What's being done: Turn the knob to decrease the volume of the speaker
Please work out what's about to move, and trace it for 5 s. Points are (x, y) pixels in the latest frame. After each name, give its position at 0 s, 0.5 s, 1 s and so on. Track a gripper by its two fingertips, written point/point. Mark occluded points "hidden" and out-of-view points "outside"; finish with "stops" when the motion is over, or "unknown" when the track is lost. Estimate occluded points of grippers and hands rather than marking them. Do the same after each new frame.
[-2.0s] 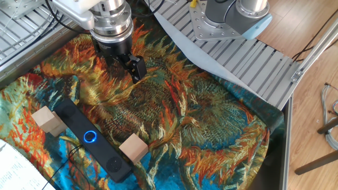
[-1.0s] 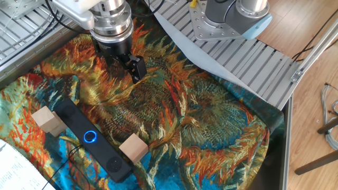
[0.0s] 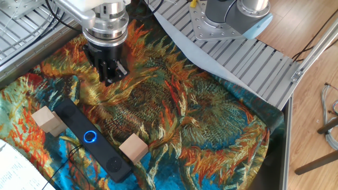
gripper: (106, 81)/(106, 81) (117, 80)/(117, 80) (118, 80)/(117, 79) (110, 86)/(109, 86) (111, 89)/(111, 88) (113, 90)/(112, 89) (119, 96)/(116, 94) (121, 97)/(113, 93) (113, 99)/(102, 95) (103, 108)/(90, 105) (100, 114)/(84, 112)

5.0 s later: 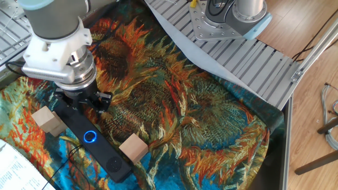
gripper: (100, 114)/(83, 112) (100, 111)/(82, 110) (95, 120)/(78, 120) (93, 128)/(76, 129) (92, 132)/(76, 134) (92, 134)/(76, 137) (95, 132)/(79, 136) (94, 129)/(79, 135) (91, 130)/(77, 139) (91, 130)/(79, 140) (94, 131)/(82, 142)

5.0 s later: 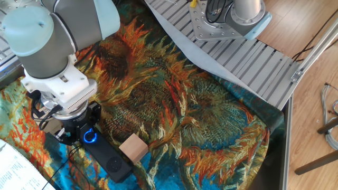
gripper: (94, 131)/(82, 142) (94, 131)/(83, 142) (97, 128)/(86, 140) (97, 125)/(87, 137) (96, 125)/(87, 135) (94, 127)/(85, 138) (94, 130)/(85, 141) stops

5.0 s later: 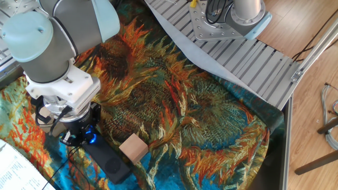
gripper: (95, 132)/(88, 142) (94, 132)/(88, 141) (95, 134)/(88, 141) (95, 133)/(89, 139) (95, 132)/(88, 138) (97, 126)/(87, 136) (97, 125)/(87, 135) (97, 125)/(87, 135) (95, 125)/(85, 136) stops

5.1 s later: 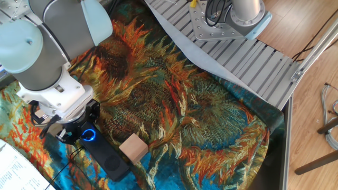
black speaker with blue-lit knob: (91, 139) (91, 139) (91, 139) (91, 139) (91, 139) (91, 138) (91, 139) (89, 141) (86, 144) stops
gripper: (94, 127)/(85, 137) (94, 126)/(84, 136) (93, 127)/(84, 137) (92, 130)/(83, 140) (91, 132)/(85, 139) (92, 131)/(87, 137) (90, 132)/(86, 138) (86, 134)/(84, 141) (84, 136)/(82, 143) (86, 138)/(85, 145) (86, 138)/(86, 144)

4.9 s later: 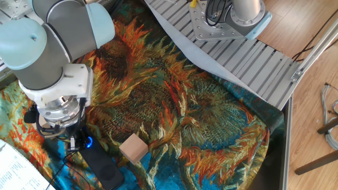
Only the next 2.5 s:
gripper: (86, 138)/(86, 144) (85, 137)/(86, 143) (82, 136)/(84, 143) (81, 131)/(85, 147) (83, 132)/(83, 143) (80, 130)/(79, 132)

